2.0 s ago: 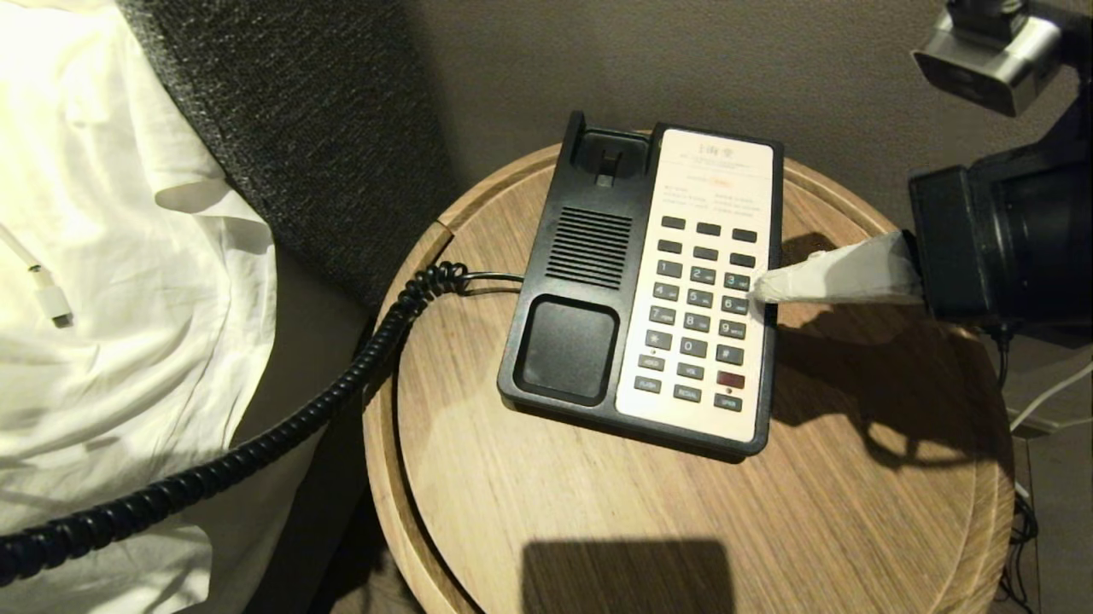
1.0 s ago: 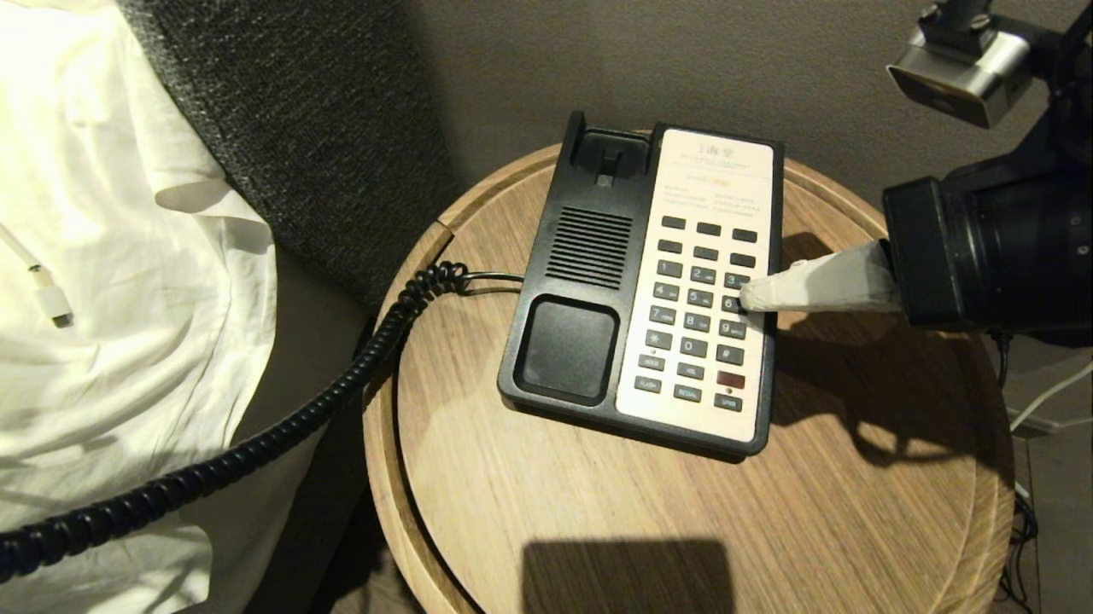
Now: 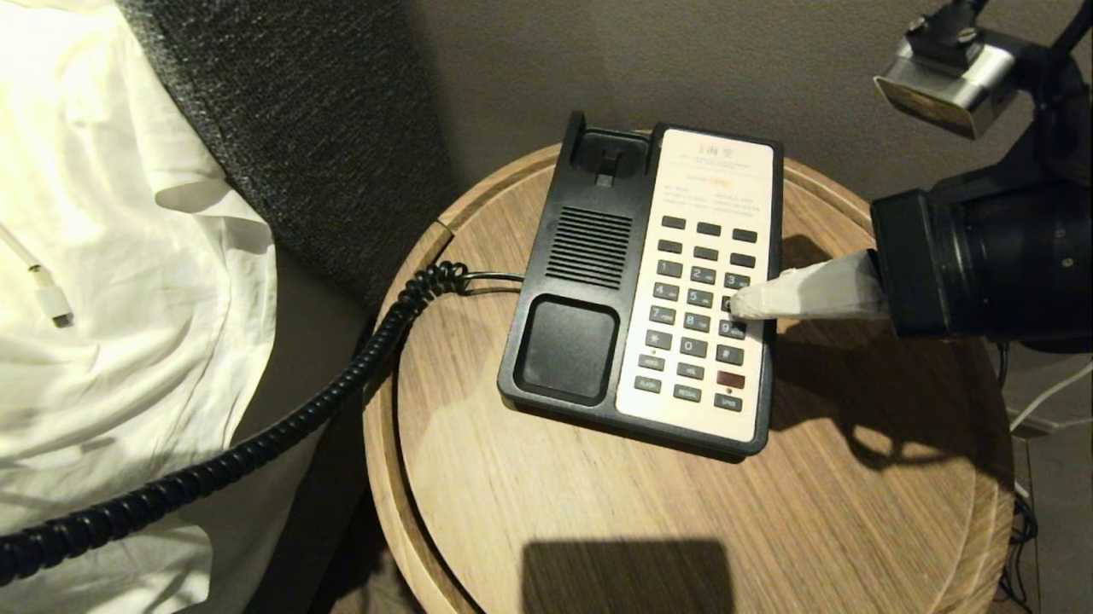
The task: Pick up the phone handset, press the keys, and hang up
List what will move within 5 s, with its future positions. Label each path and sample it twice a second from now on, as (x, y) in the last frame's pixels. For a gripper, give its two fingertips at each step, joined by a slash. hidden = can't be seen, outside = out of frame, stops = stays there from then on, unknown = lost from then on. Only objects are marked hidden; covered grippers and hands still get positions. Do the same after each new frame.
robot's right gripper: (744, 288)/(746, 288) (726, 268)/(728, 269) (704, 274)/(706, 274) (703, 272)/(705, 272) (704, 264)/(706, 265) (701, 268)/(703, 268) (699, 259)/(701, 260) (707, 256)/(709, 256) (730, 262)/(733, 263) (722, 285)/(724, 285) (709, 297)/(711, 297)

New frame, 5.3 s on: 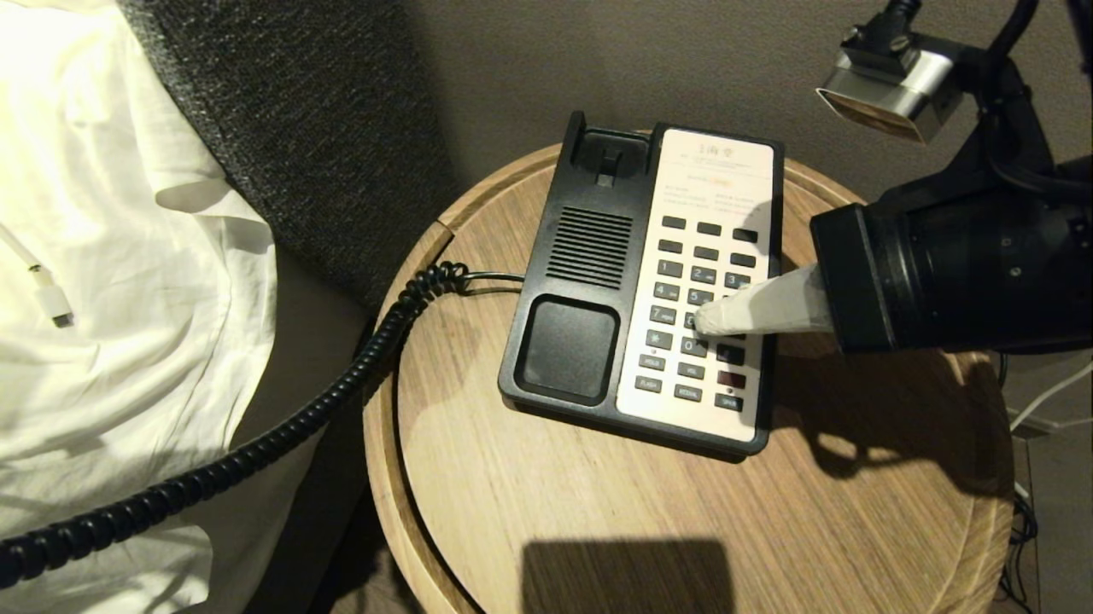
robot's right gripper: (704, 299)/(706, 299) (701, 299)/(704, 299) (716, 282)/(718, 282) (760, 321)/(762, 321) (750, 356)/(752, 355) (738, 368)/(740, 368) (732, 376)/(734, 375) (720, 374)/(722, 374) (746, 363)/(748, 363) (811, 366)/(812, 366) (980, 381)/(981, 380)

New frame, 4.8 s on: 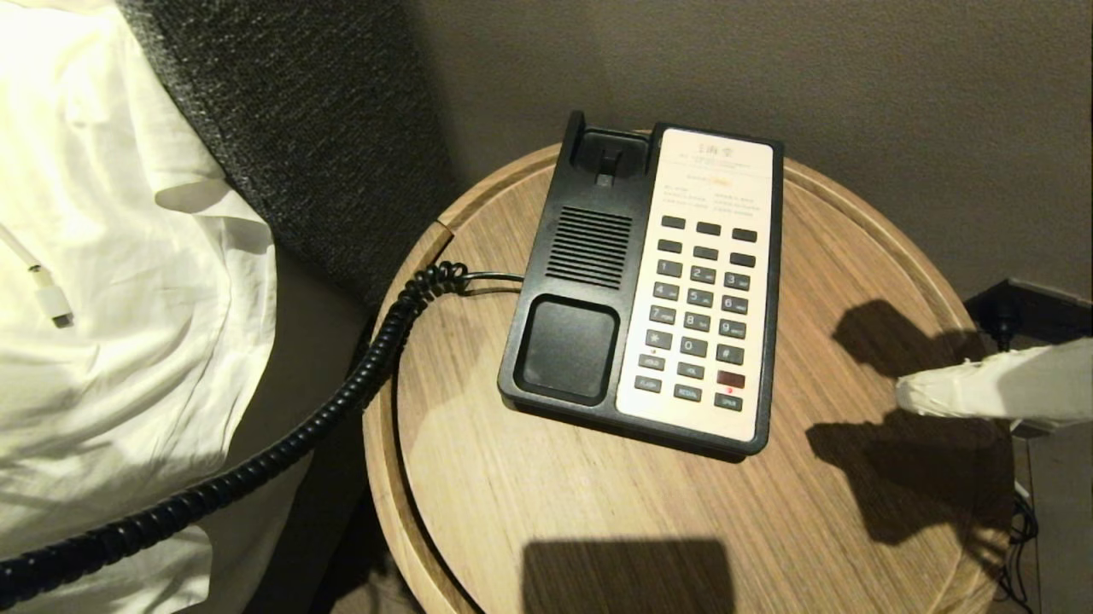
black phone handset: hidden hidden (299, 321) (370, 307) (475, 278) (528, 261) (548, 287) (554, 271) (558, 219) (581, 222) (583, 232)
robot's left gripper: outside outside (235, 147)/(304, 115) (448, 167)/(545, 160) (483, 171)/(566, 170) (549, 160)/(633, 164) (564, 193)/(645, 205) (556, 183)/(630, 195) (565, 127)/(643, 131) (591, 126)/(669, 131) (606, 161)/(679, 170)
robot's right gripper: (900, 365)/(901, 364) outside outside outside outside outside outside outside outside outside outside

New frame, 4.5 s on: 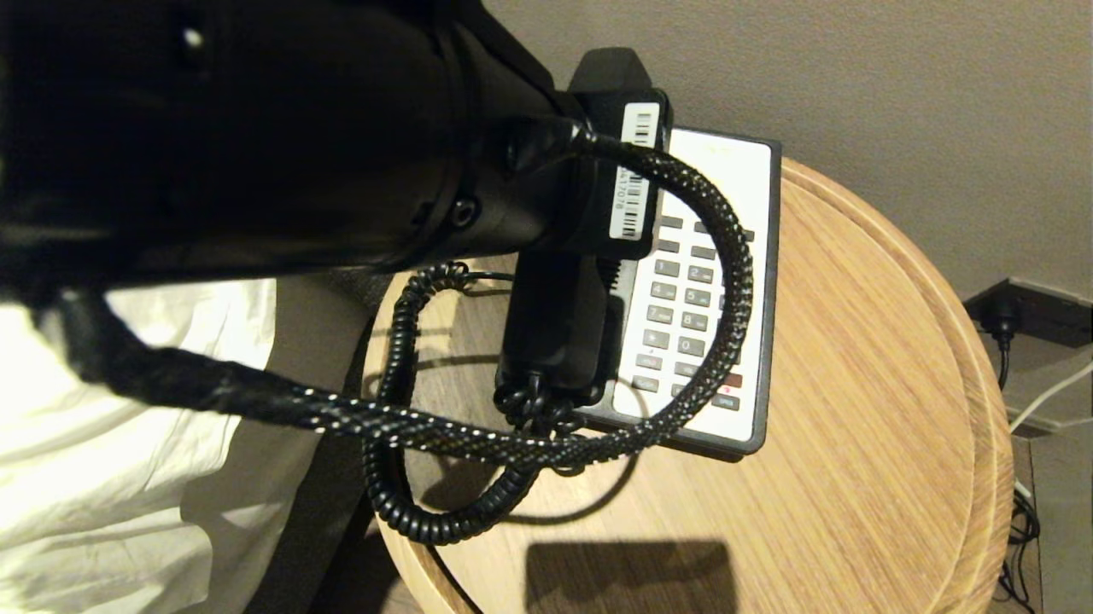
black phone handset: (582, 222) (583, 233) (584, 244) (587, 246) stops
robot's left gripper: (593, 128)/(671, 133) (605, 164)/(678, 173) (588, 177)/(656, 187) (596, 186)/(662, 197) (587, 192)/(666, 206) (567, 178)/(698, 199) (525, 126)/(699, 136) (553, 16)/outside outside outside outside
robot's right gripper: outside outside outside outside outside outside outside outside outside outside (935, 405)/(936, 405)

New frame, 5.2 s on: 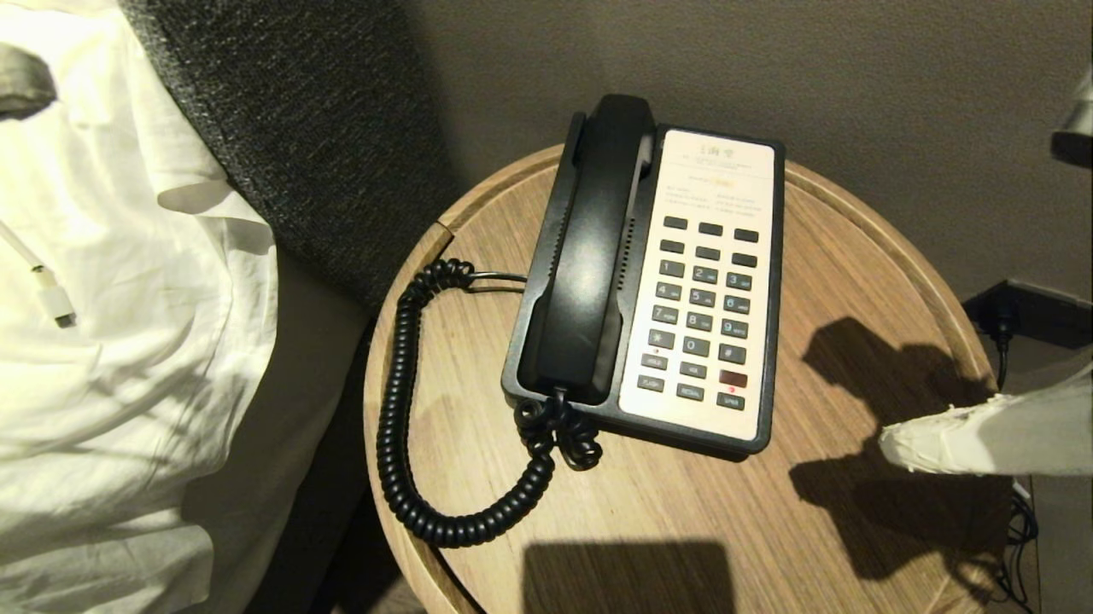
robot's right gripper: (884, 413)/(886, 412) (784, 403)/(786, 402) (748, 393)/(750, 393) (726, 378)/(729, 377) (724, 363)/(727, 363) (724, 370)/(726, 370) (733, 360)/(735, 360) (736, 364)/(738, 363) (738, 378)/(740, 377) (803, 355)/(806, 355) (911, 352)/(912, 352)

